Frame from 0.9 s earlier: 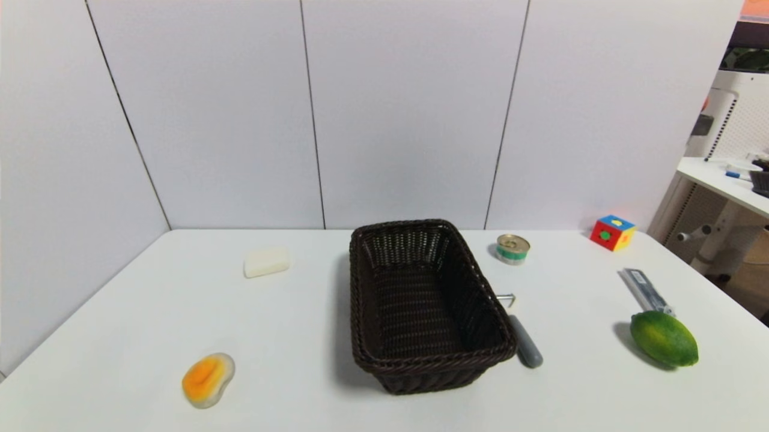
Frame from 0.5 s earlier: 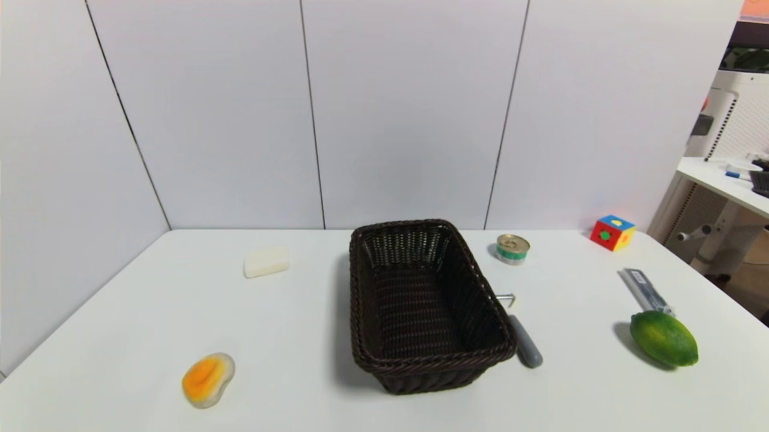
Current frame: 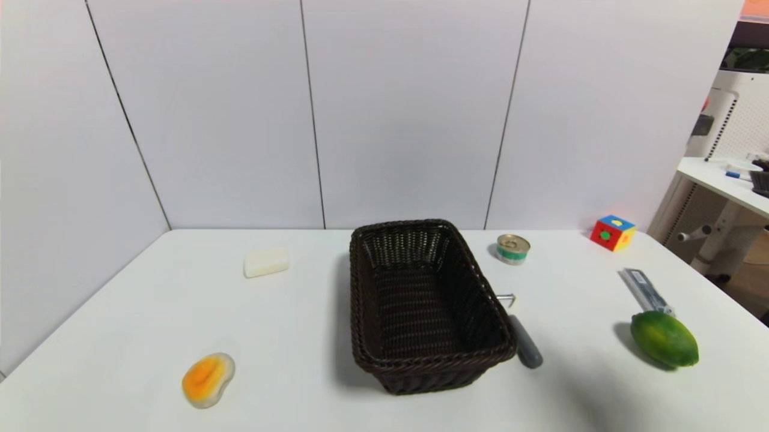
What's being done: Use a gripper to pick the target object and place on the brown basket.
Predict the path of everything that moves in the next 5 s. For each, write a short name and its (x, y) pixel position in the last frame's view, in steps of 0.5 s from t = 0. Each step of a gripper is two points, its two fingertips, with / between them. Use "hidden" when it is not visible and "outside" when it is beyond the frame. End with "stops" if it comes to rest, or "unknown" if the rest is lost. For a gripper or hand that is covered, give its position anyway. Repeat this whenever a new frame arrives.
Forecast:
flat gray plastic case: (649, 292) (649, 292) (649, 292) (649, 292) (649, 292) (649, 292) (634, 272) (605, 234) (576, 197) (519, 224) (476, 280)
black robot gripper: outside (666, 200)/(721, 203) (647, 233)/(707, 239) (627, 269)/(692, 277) (622, 284)/(684, 293) (627, 292)/(671, 298) (619, 275)/(647, 278) (591, 238)/(618, 240) (564, 202)/(588, 203) (506, 231)/(532, 230) (465, 270)/(492, 269)

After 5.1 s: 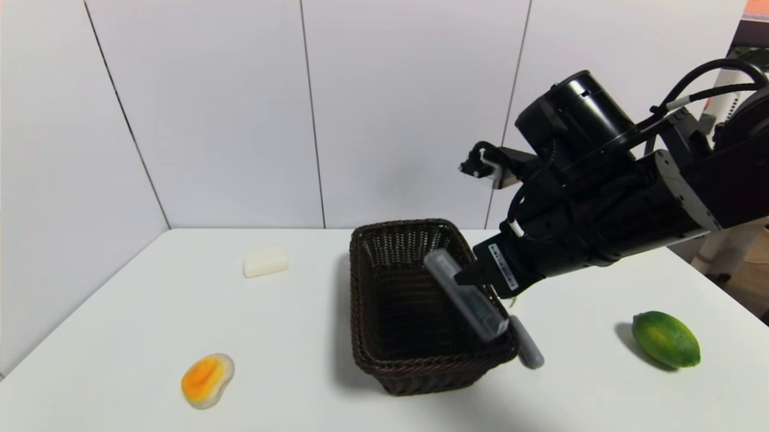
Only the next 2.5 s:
flat gray plastic case: (466, 295) (456, 303) (445, 311) stops
black robot gripper: (455, 280)/(483, 278) (557, 338)/(600, 323) (659, 396)/(716, 368) outside outside outside

